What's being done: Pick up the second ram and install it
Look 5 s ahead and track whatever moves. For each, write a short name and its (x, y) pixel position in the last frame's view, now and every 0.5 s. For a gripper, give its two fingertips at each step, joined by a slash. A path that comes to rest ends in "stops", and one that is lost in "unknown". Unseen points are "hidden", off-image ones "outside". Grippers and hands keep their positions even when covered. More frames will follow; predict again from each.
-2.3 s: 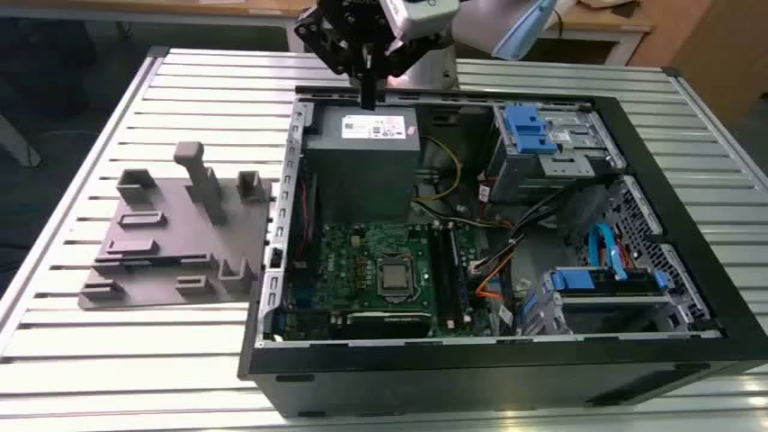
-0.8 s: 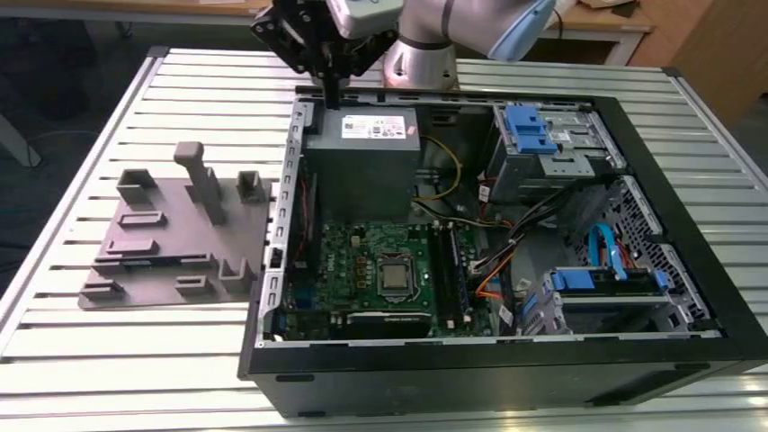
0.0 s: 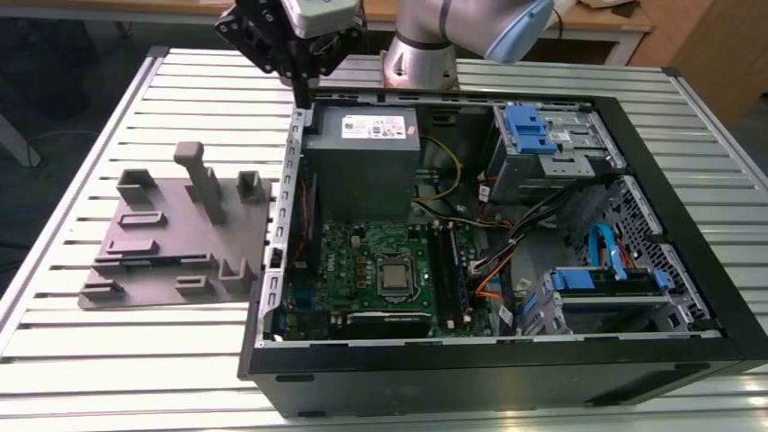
gripper: (308, 102)/(307, 102) (294, 102)/(294, 102) (280, 102)/(279, 102) (260, 102)/(260, 102) (245, 102)/(245, 102) (231, 102)/(230, 102) (215, 102)/(215, 102) (200, 103)/(199, 103) (184, 103)/(184, 103) (169, 103)/(169, 103) (155, 104)/(155, 104)

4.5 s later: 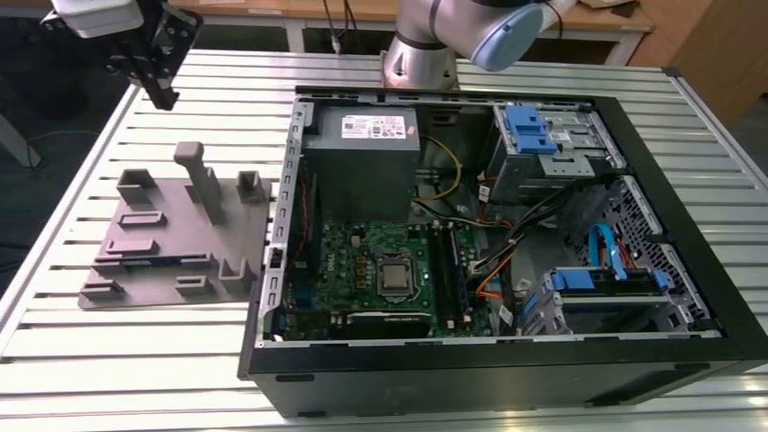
gripper: (169, 103)/(169, 103) (155, 104)/(155, 104) (142, 104)/(142, 104) (129, 104)/(128, 104) (115, 105)/(115, 105) (104, 106)/(104, 106) (96, 107)/(95, 107) (89, 109)/(89, 109) (87, 113)/(87, 113) (88, 123)/(88, 123) (89, 134)/(89, 134)

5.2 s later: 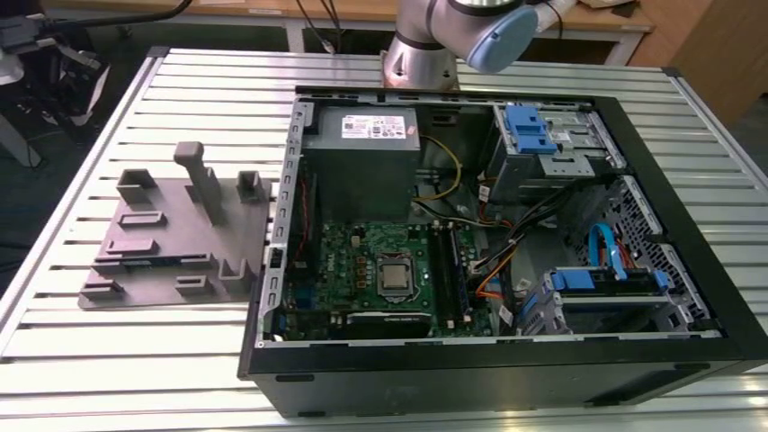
gripper: (89, 137)/(89, 137) (89, 146)/(89, 146) (90, 154)/(90, 153) (91, 161)/(90, 161) (92, 167)/(91, 167) (92, 173)/(92, 173) (94, 178)/(94, 178) (96, 182)/(96, 182) (98, 187)/(97, 187) (100, 191)/(100, 191) (103, 195)/(102, 195)

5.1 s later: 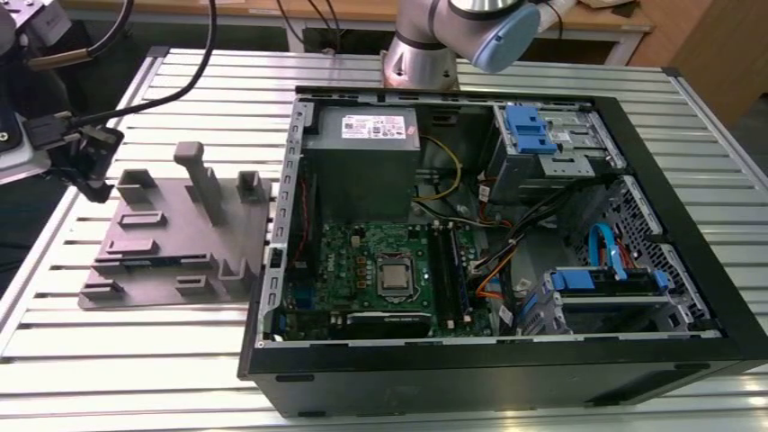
gripper: (103, 196)/(103, 196) (107, 201)/(107, 201) (116, 206)/(116, 206) (128, 212)/(128, 212) (134, 216)/(134, 216) (137, 221)/(137, 221) (141, 226)/(140, 226) (144, 230)/(143, 230) (147, 234)/(146, 234) stops

